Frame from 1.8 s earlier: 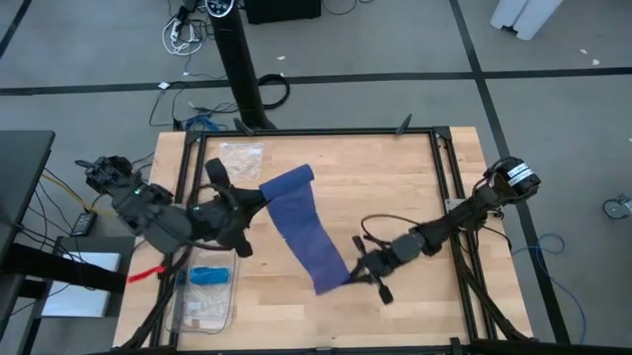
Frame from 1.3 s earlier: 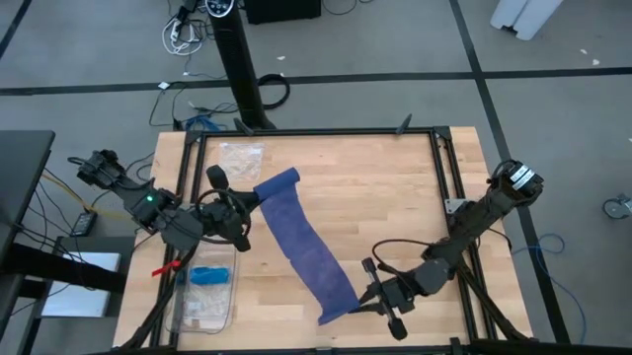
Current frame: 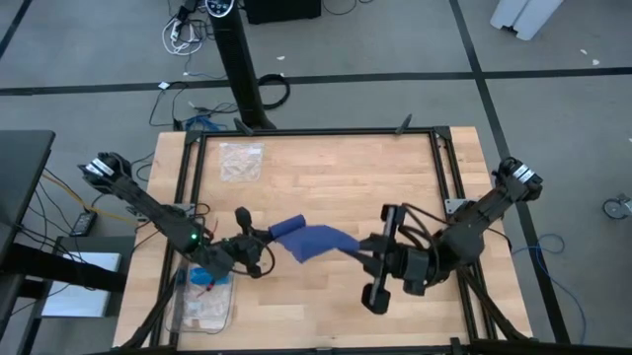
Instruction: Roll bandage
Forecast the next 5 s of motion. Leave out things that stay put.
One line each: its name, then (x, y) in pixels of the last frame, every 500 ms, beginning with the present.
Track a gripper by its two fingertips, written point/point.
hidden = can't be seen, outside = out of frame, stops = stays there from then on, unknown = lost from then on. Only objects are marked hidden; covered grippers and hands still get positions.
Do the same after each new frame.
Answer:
blue elastic bandage: (311, 240) (311, 233) (311, 232) (313, 239) (315, 244) (319, 249) (316, 252) (308, 274) (306, 293) (309, 294) (313, 280)
robot's left gripper: (279, 233)/(279, 234) (286, 264)/(286, 265) (299, 294)/(299, 295) (299, 314)/(299, 315) (300, 318)/(300, 320) (301, 318)/(301, 320) (300, 311)/(300, 312) (300, 311)/(300, 312) (299, 315)/(299, 317) (299, 299)/(299, 300) (302, 275)/(302, 277)
robot's right gripper: (339, 246)/(339, 246) (328, 195)/(328, 195) (316, 160)/(316, 160) (305, 161)/(307, 159) (308, 173)/(313, 161) (316, 180)/(324, 168) (319, 194)/(325, 184) (314, 203)/(318, 193) (332, 220)/(332, 208) (337, 260)/(335, 248) (330, 283)/(328, 272)

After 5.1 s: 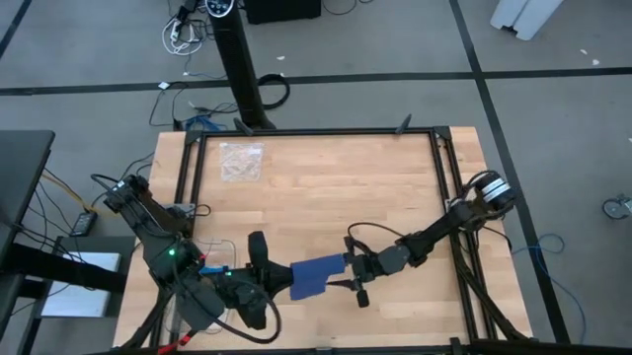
blue elastic bandage: (314, 275) (318, 266) (318, 264) (315, 270) (315, 277) (319, 264) (322, 245) (315, 244) (314, 242) (315, 247) (315, 261)
robot's left gripper: (302, 274)/(302, 275) (304, 267)/(304, 268) (304, 262)/(304, 264) (291, 239)/(291, 240) (284, 226)/(284, 228) (290, 243)/(290, 244) (298, 269)/(298, 270) (303, 290)/(303, 291) (302, 292)/(302, 293) (302, 293)/(302, 294) (302, 298)/(302, 299)
robot's right gripper: (326, 283)/(324, 272) (314, 291)/(312, 278) (314, 287)/(314, 285) (328, 341)/(328, 341) (320, 353)/(320, 353) (326, 306)/(326, 306) (323, 221)/(323, 221) (302, 198)/(304, 193) (301, 196)/(306, 185) (304, 203)/(309, 192) (306, 205)/(311, 195)

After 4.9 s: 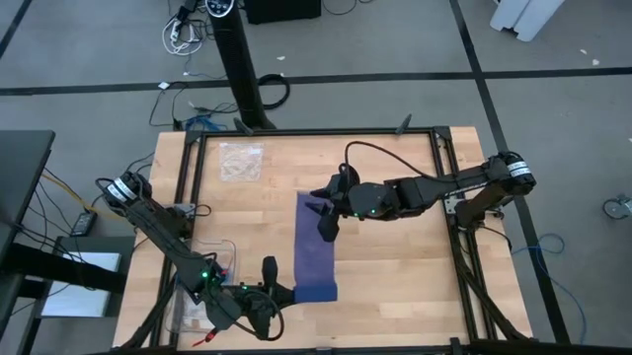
blue elastic bandage: (315, 251) (313, 299) (307, 290) (309, 282) (314, 272) (317, 265) (318, 262) (324, 273) (325, 268) (319, 252) (318, 255)
robot's left gripper: (302, 298)/(302, 299) (302, 301)/(302, 302) (294, 293)/(294, 295) (294, 282)/(294, 283) (301, 272)/(301, 274) (303, 268)/(303, 269) (304, 260)/(304, 262) (304, 241)/(304, 242) (300, 241)/(300, 243) (300, 259)/(300, 260) (303, 268)/(303, 269)
robot's right gripper: (306, 203)/(311, 193) (309, 221)/(311, 210) (327, 234)/(327, 226) (336, 252)/(336, 244) (334, 274)/(333, 265) (318, 282)/(316, 268) (310, 281)/(310, 280) (327, 329)/(327, 329) (327, 322)/(327, 322) (313, 249)/(313, 249) (301, 221)/(301, 221)

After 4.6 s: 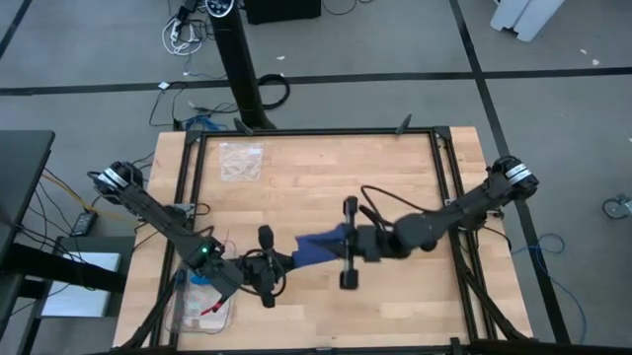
blue elastic bandage: (318, 248) (318, 257) (318, 265) (318, 268) (317, 263) (316, 258) (316, 252) (320, 246) stops
robot's left gripper: (302, 261)/(302, 262) (303, 269)/(303, 270) (304, 274)/(304, 275) (304, 275)/(304, 276) (298, 267)/(298, 268) (299, 265)/(298, 266) (302, 256)/(302, 257) (303, 246)/(303, 248) (304, 234)/(304, 235) (304, 237)/(304, 238) (308, 253)/(309, 254)
robot's right gripper: (308, 238)/(308, 238) (303, 222)/(303, 220) (305, 228)/(308, 216) (320, 250)/(319, 236) (342, 268)/(340, 256) (332, 270)/(330, 253) (322, 263)/(321, 247) (325, 266)/(325, 266) (334, 290)/(334, 290) (324, 283)/(324, 283) (314, 247)/(314, 247)

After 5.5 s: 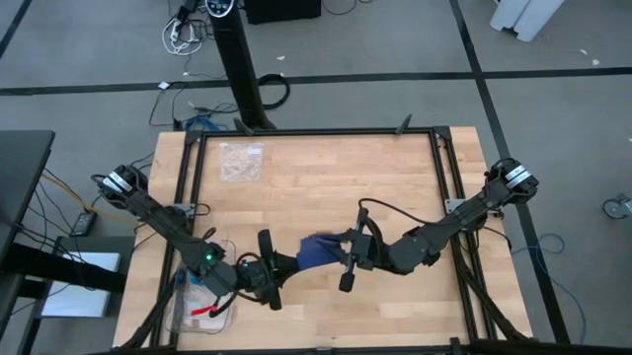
blue elastic bandage: (319, 251) (319, 263) (321, 271) (323, 262) (324, 248) (320, 234) (317, 233) (313, 219) (306, 209) stops
robot's left gripper: (307, 263)/(307, 264) (306, 268)/(306, 269) (308, 278)/(308, 279) (309, 280)/(309, 280) (316, 249)/(317, 250) (313, 236)/(313, 237) (313, 234)/(313, 235) (306, 224)/(307, 225) (296, 214)/(299, 217) (296, 218)/(298, 222) (296, 220)/(298, 224)
robot's right gripper: (316, 240)/(317, 236) (316, 255)/(318, 243) (316, 259)/(316, 258) (321, 262)/(321, 261) (362, 235)/(362, 235) (363, 235)/(363, 235) (361, 237)/(361, 237) (360, 237)/(360, 237) (360, 238)/(360, 238) stops

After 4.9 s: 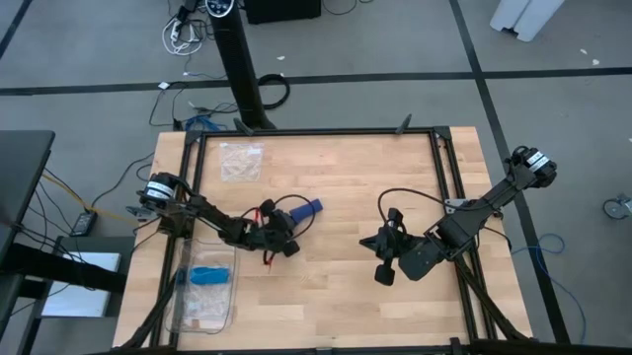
blue elastic bandage: (306, 210) (307, 218) (305, 223) stops
robot's left gripper: (295, 219)/(298, 223) (296, 227)/(298, 233) (294, 236)/(294, 238) (289, 251)/(289, 251) (296, 224)/(296, 224) (295, 228)/(295, 229) (299, 232)/(299, 232) (301, 233)/(301, 234) stops
robot's right gripper: (360, 243)/(360, 241) (359, 245)/(361, 240) (360, 246)/(361, 242) (360, 247)/(361, 243) (357, 243)/(357, 243) (355, 244)/(355, 244) (347, 247)/(347, 247) (318, 241)/(318, 241) (311, 227)/(311, 227) (313, 227)/(313, 227) (318, 234)/(318, 234)

